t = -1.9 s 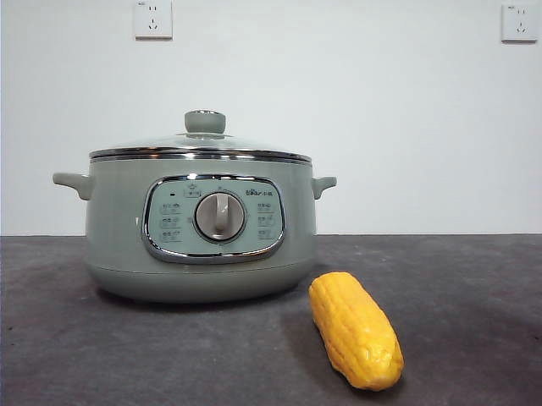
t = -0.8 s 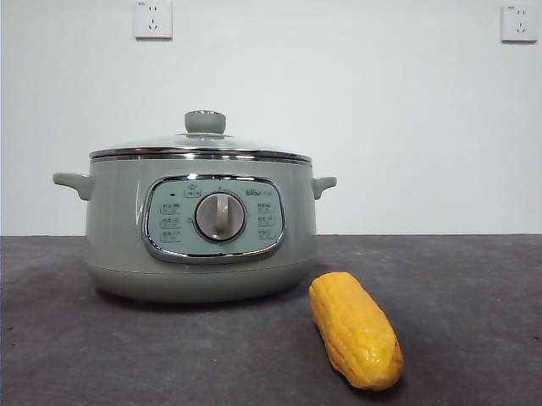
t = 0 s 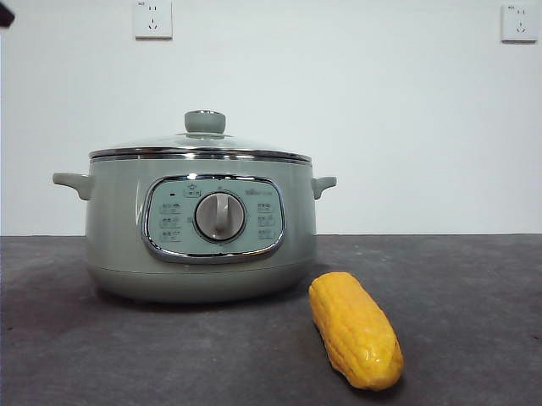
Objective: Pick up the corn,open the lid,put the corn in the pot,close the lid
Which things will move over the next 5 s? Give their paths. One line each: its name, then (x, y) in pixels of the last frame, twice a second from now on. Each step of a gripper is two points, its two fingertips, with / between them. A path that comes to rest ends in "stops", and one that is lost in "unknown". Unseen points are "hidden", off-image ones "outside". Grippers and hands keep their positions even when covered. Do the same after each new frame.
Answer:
yellow corn cob: (357, 331) (357, 331) (357, 331) (361, 332) (390, 315) (460, 103) (491, 14) (498, 7) stops
left gripper: (0, 25)/(13, 19) (0, 22)/(12, 15) (0, 31)/(7, 25) (0, 31)/(7, 25) (0, 34)/(12, 29) (9, 43)/(108, 55) (126, 83)/(190, 69) (169, 108)/(224, 88) (176, 126)/(235, 109) (177, 134)/(235, 122) (186, 131)/(231, 126)
right gripper: outside (424, 117)/(478, 147) (296, 244)/(421, 264) (314, 306)/(399, 300) (350, 326)/(407, 306) (429, 115)/(465, 104) outside outside outside outside outside

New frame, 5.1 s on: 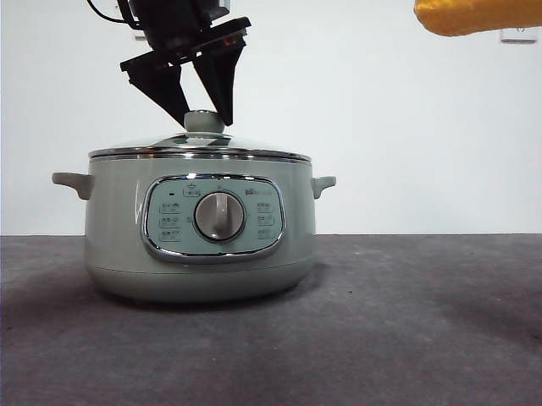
yellow corn cob: (495, 7) (495, 7) (470, 5) (373, 41) (234, 90) hidden hidden hidden hidden hidden hidden
glass pot lid with knob: (201, 143) (201, 143) (199, 138) (158, 63) (36, 24) (15, 25) (23, 30) (45, 58) (119, 101) (183, 130) (202, 142)
left gripper: (189, 129)/(229, 126) (192, 129)/(225, 128) (190, 124)/(223, 122) (147, 37)/(180, 32) outside outside outside (44, 43)/(83, 45) (111, 76)/(147, 76) (174, 111)/(209, 109) (193, 129)/(226, 127)
right gripper: outside outside outside (335, 48)/(396, 38) (213, 94)/(255, 93) (194, 188)/(232, 188) (180, 196)/(237, 199) (220, 78)/(263, 86) outside outside outside

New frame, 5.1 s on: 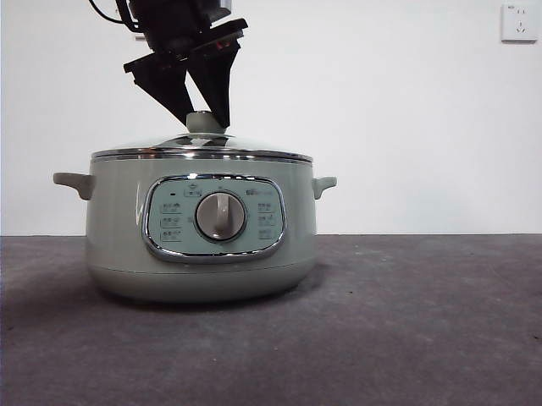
left gripper: (194, 130)/(227, 129) (194, 130)/(242, 131) outside outside outside outside outside outside outside outside outside

